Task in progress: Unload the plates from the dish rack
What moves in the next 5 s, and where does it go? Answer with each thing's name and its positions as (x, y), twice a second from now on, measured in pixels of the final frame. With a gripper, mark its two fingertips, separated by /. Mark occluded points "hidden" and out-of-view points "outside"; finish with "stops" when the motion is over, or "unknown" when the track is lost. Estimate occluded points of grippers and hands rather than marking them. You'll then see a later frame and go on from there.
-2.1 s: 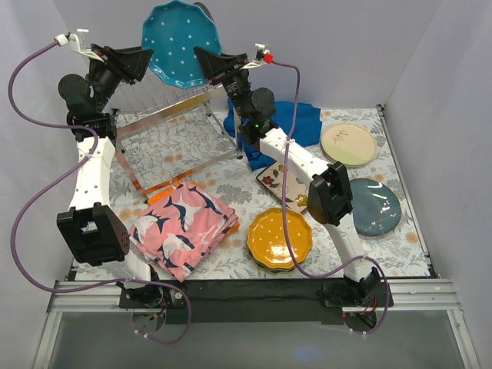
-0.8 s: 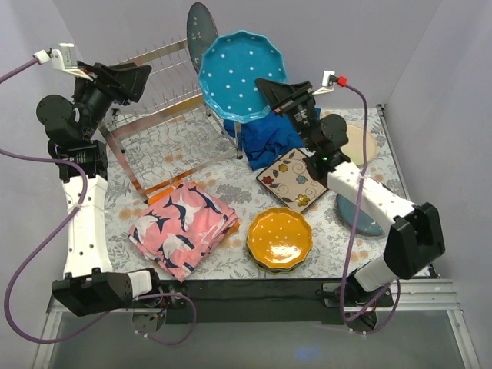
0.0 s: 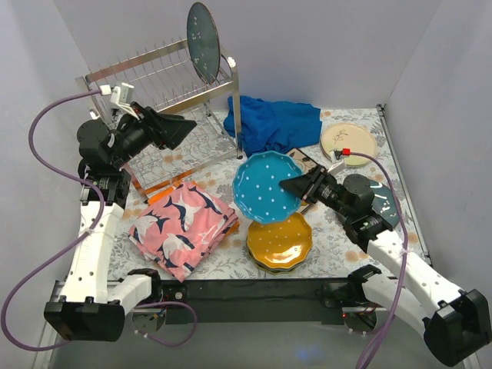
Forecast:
blue polka-dot plate: (268, 187) (277, 220) (280, 231) (282, 235) stops
robot's left gripper: (181, 116)/(194, 120) (186, 126)/(201, 133) (178, 133)/(196, 138) (174, 134)/(192, 139) (172, 133)/(191, 139) (172, 133)/(191, 139) (173, 133)/(192, 139) (172, 135)/(191, 140) stops
robot's right gripper: (280, 181)/(283, 182) (288, 213)/(291, 214) (291, 227)/(294, 228) (292, 226)/(296, 227) (305, 210)/(313, 211) (309, 212)/(314, 213) (292, 156)/(311, 156) (242, 93)/(267, 84) (212, 54)/(241, 47) (213, 57)/(227, 53) (211, 54)/(225, 49)

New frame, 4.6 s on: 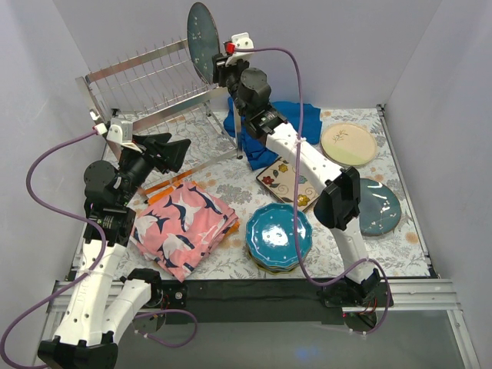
dark teal round plate: (204, 43) (204, 43) (202, 43) (196, 45) (200, 44) (199, 44) (199, 43) (198, 43) (196, 43) (193, 42) (188, 38)
robot's left gripper: (169, 133)/(188, 138) (169, 133)/(188, 138) (167, 132)/(186, 137) (166, 132)/(185, 136) (164, 131)/(183, 135) (164, 131)/(183, 135) (162, 131)/(181, 134) (160, 132)/(179, 135) (159, 131)/(178, 134) stops
robot's right gripper: (213, 57)/(226, 54) (210, 53)/(224, 49) (213, 50)/(215, 49) (214, 49)/(214, 49) (217, 48)/(217, 48) (218, 47)/(218, 47) (217, 47)/(217, 47) (215, 47)/(215, 47) (213, 47)/(213, 47) (211, 47)/(212, 47) (211, 41)/(212, 40)

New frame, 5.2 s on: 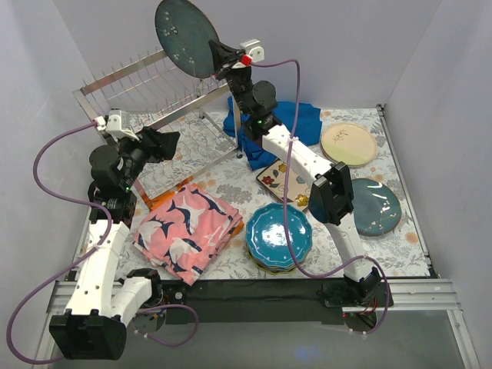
dark teal round plate: (188, 38) (194, 37) (211, 29) (238, 17) (278, 22) (331, 73) (354, 130) (364, 169) (367, 191) (371, 201) (374, 205)
robot's right gripper: (212, 40)/(212, 40) (221, 36)/(221, 36) (240, 26)/(240, 26) (264, 16)/(264, 17) (304, 19)/(305, 20) (357, 85)/(357, 85) (371, 152)/(371, 153) (387, 182)/(387, 182) (384, 207)/(384, 207) (388, 214)/(388, 214) (388, 213)/(390, 219)

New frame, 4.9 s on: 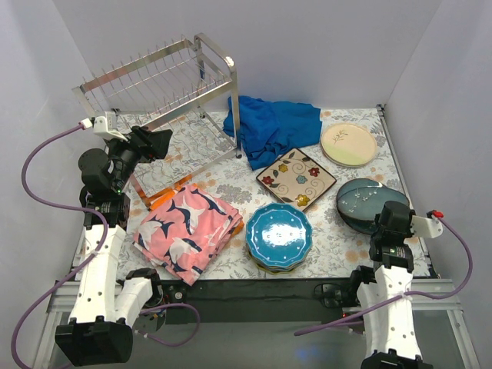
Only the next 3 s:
robot's left gripper: (149, 131)/(169, 129) (149, 131)/(169, 129) (148, 131)/(168, 129) (147, 131)/(167, 129) (157, 129)/(176, 130) (213, 150)/(228, 156) (235, 166)/(249, 175)
robot's right gripper: (389, 213)/(390, 217) (387, 215)/(390, 224) (381, 223)/(385, 236) (382, 217)/(388, 233) (357, 161)/(377, 177) (319, 172)/(338, 173) (317, 176)/(335, 173)

